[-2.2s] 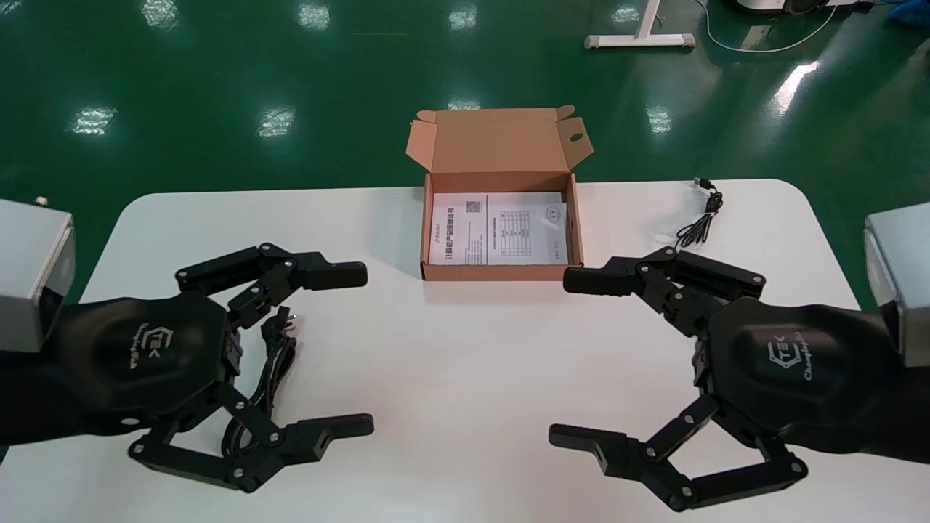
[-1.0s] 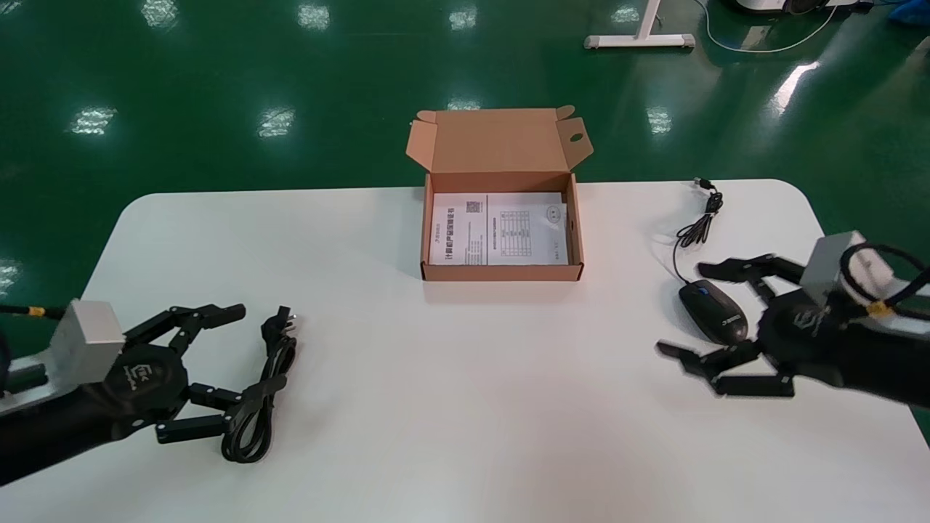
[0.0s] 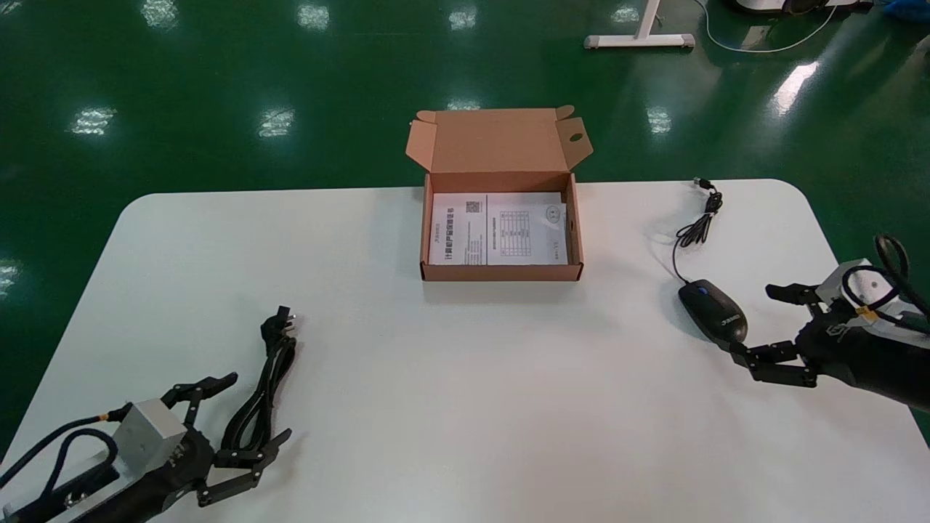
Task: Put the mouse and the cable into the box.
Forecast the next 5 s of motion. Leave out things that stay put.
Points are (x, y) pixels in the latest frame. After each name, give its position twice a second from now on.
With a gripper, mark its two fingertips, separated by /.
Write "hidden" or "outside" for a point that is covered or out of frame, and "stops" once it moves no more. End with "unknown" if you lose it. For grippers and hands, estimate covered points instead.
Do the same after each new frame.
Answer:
black wired mouse: (712, 311) (712, 311) (712, 311) (712, 311) (712, 311) (712, 311) (712, 311) (711, 310) (707, 308) (703, 306) (686, 256)
bundled black power cable: (262, 386) (262, 386) (262, 386) (262, 386) (262, 386) (262, 386) (262, 386) (262, 386) (264, 382) (265, 379) (277, 343)
robot's left gripper: (282, 430)/(243, 383) (274, 440)/(233, 396) (256, 453)/(214, 410) (258, 456)/(215, 415) (260, 456)/(217, 416) (267, 444)/(223, 405) (275, 431)/(231, 394) (280, 432)/(236, 396) (279, 427)/(243, 398) (271, 401)/(253, 386) (256, 326)/(247, 320)
robot's right gripper: (725, 330)/(766, 290) (734, 328)/(776, 292) (719, 328)/(761, 294) (713, 333)/(755, 300) (709, 347)/(749, 315) (708, 340)/(748, 308) (706, 327)/(748, 297) (701, 328)/(743, 300) (703, 325)/(737, 301) (702, 314)/(726, 297) (716, 247)/(741, 231)

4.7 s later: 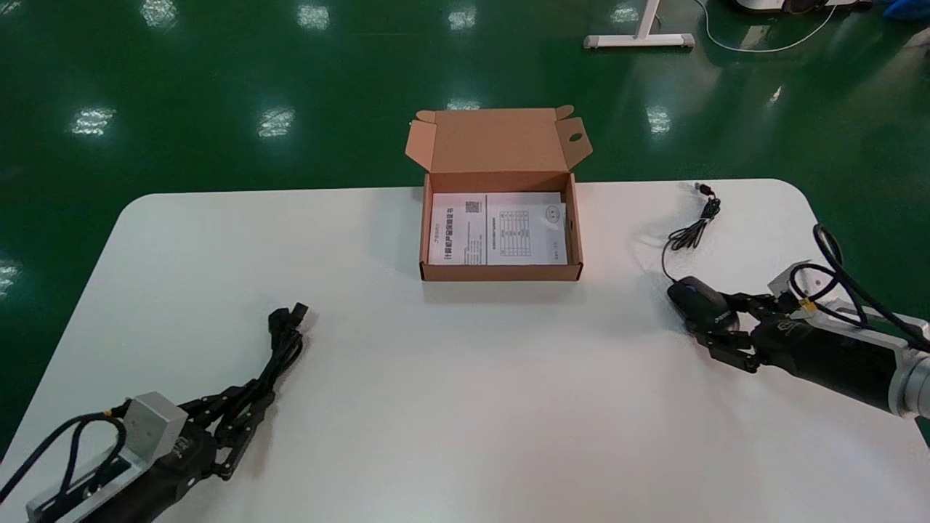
black wired mouse: (702, 305) (675, 223) (648, 141) (620, 60) (591, 116) (562, 173) (530, 214) (526, 231) (535, 230) (532, 237) (528, 244)
bundled black power cable: (266, 378) (285, 320) (304, 261) (323, 203) (310, 212) (298, 220) (291, 229) (294, 238) (301, 244) (314, 214) (413, 186)
robot's left gripper: (264, 375)/(251, 366) (263, 290)/(255, 285) (320, 220)/(312, 215) (326, 218)/(318, 213) (313, 227)/(305, 222) (300, 233)/(292, 228) (292, 243)/(284, 238) (297, 250)/(289, 245) (303, 253)/(296, 248) (310, 234)/(303, 228) (401, 196)/(396, 188)
robot's right gripper: (703, 298)/(726, 282) (725, 197)/(753, 179) (688, 98)/(717, 72) (626, 93)/(649, 60) (607, 152)/(622, 119) (568, 197)/(579, 165) (534, 228)/(542, 198) (534, 244)/(541, 214) (543, 238)/(551, 209) (548, 233)/(558, 202) (602, 205)/(624, 160)

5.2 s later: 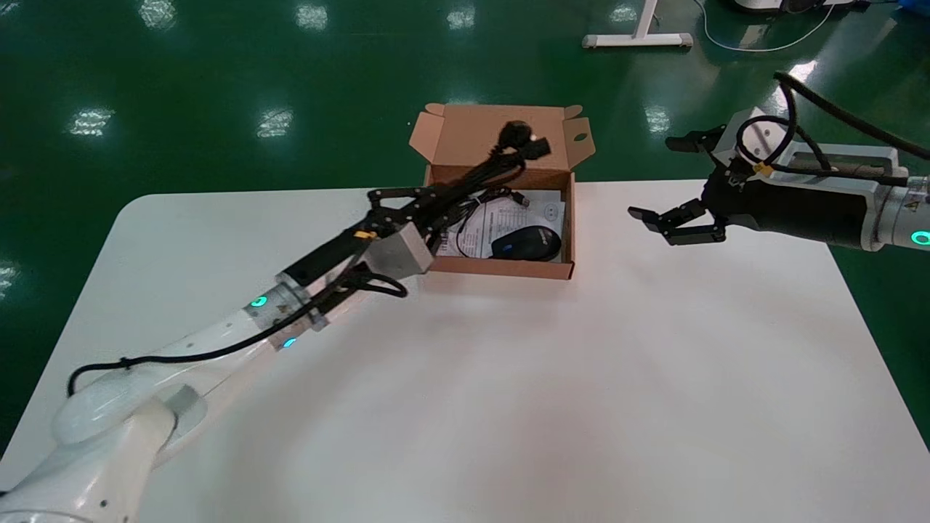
bundled black power cable: (474, 182) (495, 201) (492, 205) (475, 215) stops
robot's left gripper: (445, 197)/(441, 189) (484, 210)/(482, 202) (490, 206)/(489, 197) (494, 190)/(484, 164) (477, 171)/(445, 119) (442, 188)/(402, 116) (413, 236)/(380, 151) (381, 344)/(366, 237) (362, 429)/(360, 304) (363, 422)/(360, 299) (363, 419)/(360, 296)
robot's right gripper: (627, 200)/(654, 150) (634, 202)/(664, 148) (634, 201)/(665, 147) (630, 146)/(672, 96) (650, 85)/(704, 44) (653, 88)/(706, 39) (634, 136)/(678, 75) (599, 262)/(624, 176) (578, 430)/(582, 305) (580, 414)/(585, 293) (580, 403)/(588, 286)

